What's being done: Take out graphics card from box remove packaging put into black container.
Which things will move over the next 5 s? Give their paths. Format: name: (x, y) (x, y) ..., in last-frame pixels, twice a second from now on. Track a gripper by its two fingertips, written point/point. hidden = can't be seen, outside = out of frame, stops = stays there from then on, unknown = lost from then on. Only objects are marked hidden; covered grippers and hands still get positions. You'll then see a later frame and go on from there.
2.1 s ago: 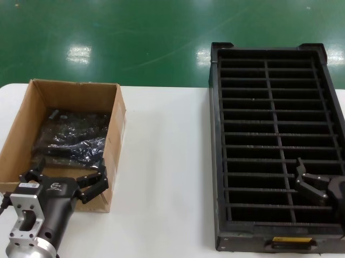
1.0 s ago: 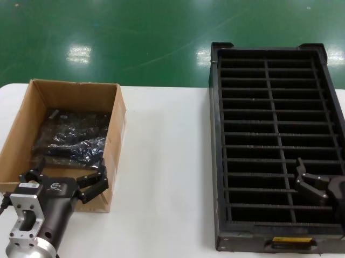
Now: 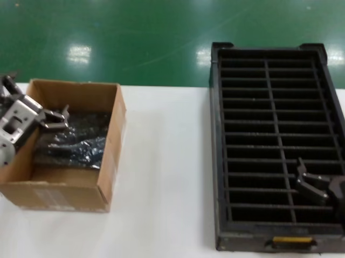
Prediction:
graphics card: (69, 134) (69, 134) (69, 134) (69, 134) (69, 134) (69, 134) (69, 134) (70, 131) (70, 124) (69, 113) (68, 96)
translucent antistatic bag: (74, 135) (74, 135) (74, 135) (74, 135) (75, 135) (75, 135) (75, 134) (75, 131) (75, 125) (74, 113) (73, 96)
robot's left gripper: (15, 67)/(63, 102) (61, 73)/(77, 118) (76, 87)/(75, 132) (70, 107)/(64, 151) (69, 89)/(70, 132) (67, 104)/(64, 139) (67, 109)/(68, 132) (66, 113)/(67, 121) (67, 105)/(67, 108) (69, 91)/(70, 94) (51, 75)/(53, 78)

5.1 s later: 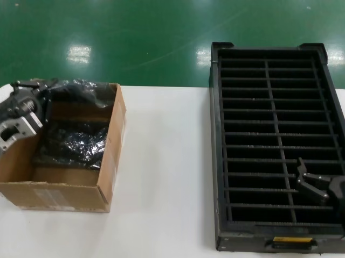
graphics card: (67, 93) (61, 62) (91, 55) (135, 67) (140, 62) (141, 58) (146, 63) (152, 70) (156, 76) (157, 82) (160, 82)
translucent antistatic bag: (73, 93) (72, 60) (103, 54) (145, 68) (147, 63) (147, 59) (151, 65) (156, 73) (161, 78) (164, 85) (165, 83)
robot's left gripper: (47, 70)/(49, 73) (31, 39)/(33, 41) (71, 31)/(74, 34) (118, 43)/(120, 46) (124, 40)/(126, 43) (122, 31)/(124, 34) (130, 41)/(132, 43) (140, 51)/(142, 54) (142, 52)/(144, 54) (144, 59)/(145, 62) (145, 63)/(146, 66)
robot's right gripper: (297, 159)/outside (295, 157)/outside (241, 113)/(295, 89) (195, 101)/(238, 69) (180, 96)/(214, 67) (180, 92)/(200, 75) (184, 85)/(190, 79) (178, 85)/(180, 83) (177, 88)/(181, 85) (174, 91)/(185, 82) (174, 90)/(181, 83)

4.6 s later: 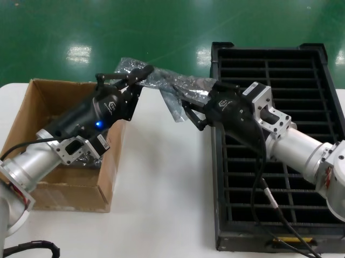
graphics card: (157, 83) (161, 82) (164, 80) (172, 77) (206, 70) (244, 73) (260, 110) (264, 132) (264, 139) (263, 146) (262, 148)
translucent antistatic bag: (164, 87) (165, 83) (165, 79) (164, 75) (157, 68) (145, 53) (135, 47) (133, 49) (136, 53) (136, 56) (134, 58)
robot's left gripper: (144, 61)/(145, 64) (145, 63)/(147, 66) (142, 57)/(144, 60) (138, 54)/(140, 57) (134, 54)/(135, 56) (123, 44)/(125, 47) (101, 42)/(104, 44) (105, 51)/(109, 53) (108, 58)/(110, 59) (107, 59)/(109, 61) (107, 62)/(110, 64)
robot's right gripper: (175, 91)/(185, 82) (174, 90)/(180, 84) (182, 87)/(187, 83) (199, 80)/(204, 75) (232, 71)/(237, 66) (266, 69)/(271, 64) (272, 102)/(276, 96) (279, 118)/(281, 112) (277, 124)/(279, 118) (276, 129)/(278, 123) (275, 138)/(277, 132)

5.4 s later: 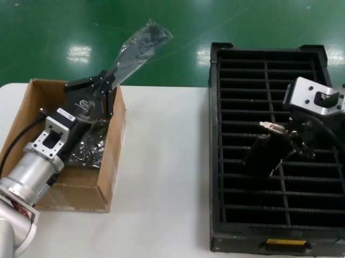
graphics card: (268, 151) (264, 153) (260, 153) (254, 151) (254, 149) (255, 149) (254, 153) (251, 161) (249, 171) (246, 171) (246, 171)
translucent antistatic bag: (134, 59) (132, 58) (130, 59) (130, 62) (131, 65) (131, 67) (131, 67) (130, 66) (122, 65) (126, 72) (163, 103)
robot's left gripper: (106, 62)/(109, 64) (104, 61)/(107, 63) (103, 62)/(106, 64) (103, 65)/(105, 67) (103, 69)/(106, 70) (104, 71)/(107, 73) (103, 71)/(106, 73) (104, 70)/(107, 72) (96, 71)/(99, 72) (93, 75)/(96, 76) (146, 101)/(149, 101)
robot's right gripper: (284, 137)/(286, 131) (280, 136)/(282, 130) (268, 137)/(269, 131) (261, 133)/(261, 127) (260, 129)/(260, 123) (260, 130)/(260, 124) (262, 137)/(262, 131) (262, 148)/(263, 137) (263, 104)/(273, 73) (289, 28)/outside (308, 29)/outside

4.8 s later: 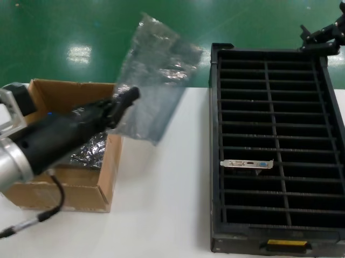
translucent antistatic bag: (153, 82) (176, 131) (182, 157) (176, 166) (170, 175) stops
robot's left gripper: (131, 85)/(133, 86) (163, 134)/(165, 133) (170, 156)/(172, 156) (156, 149)/(162, 147) (119, 91)/(138, 84) (105, 89)/(140, 79) (96, 99)/(141, 93) (85, 110)/(134, 109) (69, 125)/(122, 126) (51, 147)/(107, 149) (44, 155)/(101, 157)
robot's right gripper: (302, 26)/outside (312, 28)/outside (311, 27)/outside (311, 27)/outside (311, 27)/outside (291, 40)/outside (268, 63)/(329, 18) (262, 86)/(324, 50) (272, 112)/(335, 88) (293, 145)/outside (300, 158)/outside

